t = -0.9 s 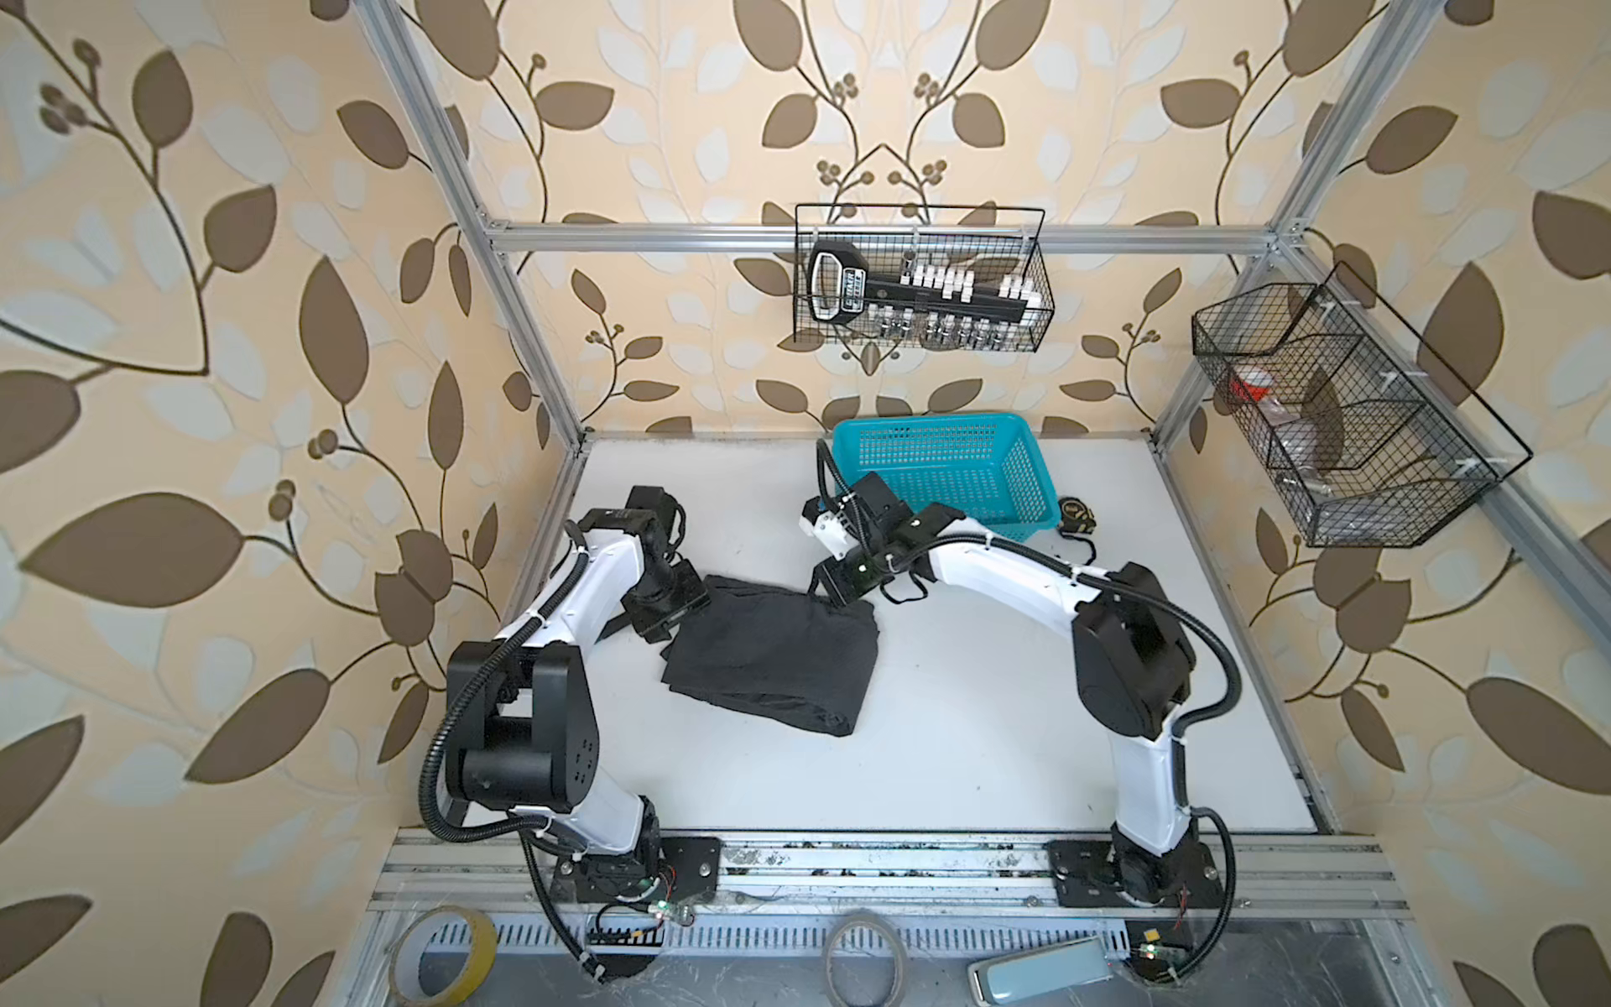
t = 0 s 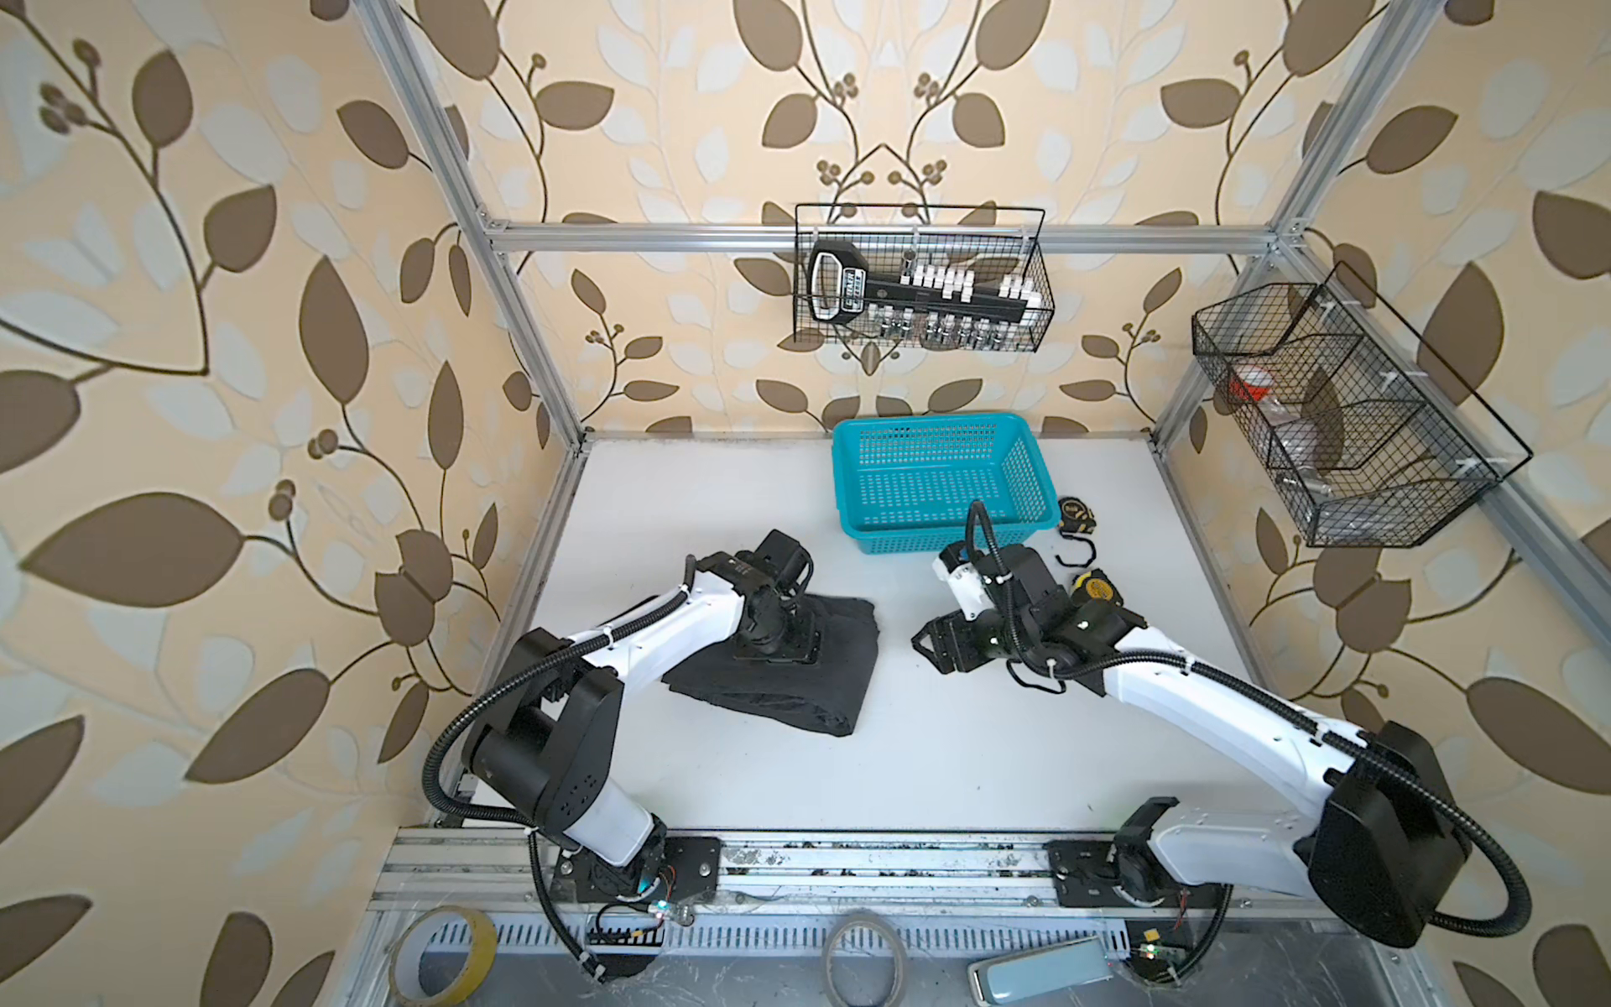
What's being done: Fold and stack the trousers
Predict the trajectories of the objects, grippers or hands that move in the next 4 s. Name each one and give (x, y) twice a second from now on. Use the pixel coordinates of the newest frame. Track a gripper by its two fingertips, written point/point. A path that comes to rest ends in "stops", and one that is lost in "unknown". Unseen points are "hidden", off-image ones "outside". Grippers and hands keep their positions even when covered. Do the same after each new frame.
dark grey trousers: (773, 660) (767, 639) (761, 573) (770, 514) (769, 502) stops
robot's left gripper: (774, 658)/(820, 659) (772, 656)/(819, 663) (760, 579)/(802, 582) (771, 520)/(811, 521) (775, 500)/(817, 500) (787, 493)/(824, 492) (713, 546)/(768, 544) (636, 599)/(693, 589) (639, 592)/(695, 582)
robot's right gripper: (914, 643)/(952, 627) (935, 637)/(977, 622) (933, 633)/(975, 618) (937, 626)/(979, 613) (943, 604)/(986, 594) (943, 597)/(985, 587) (985, 564)/(1041, 561) (1072, 588)/(1133, 603) (1049, 589)/(1111, 593)

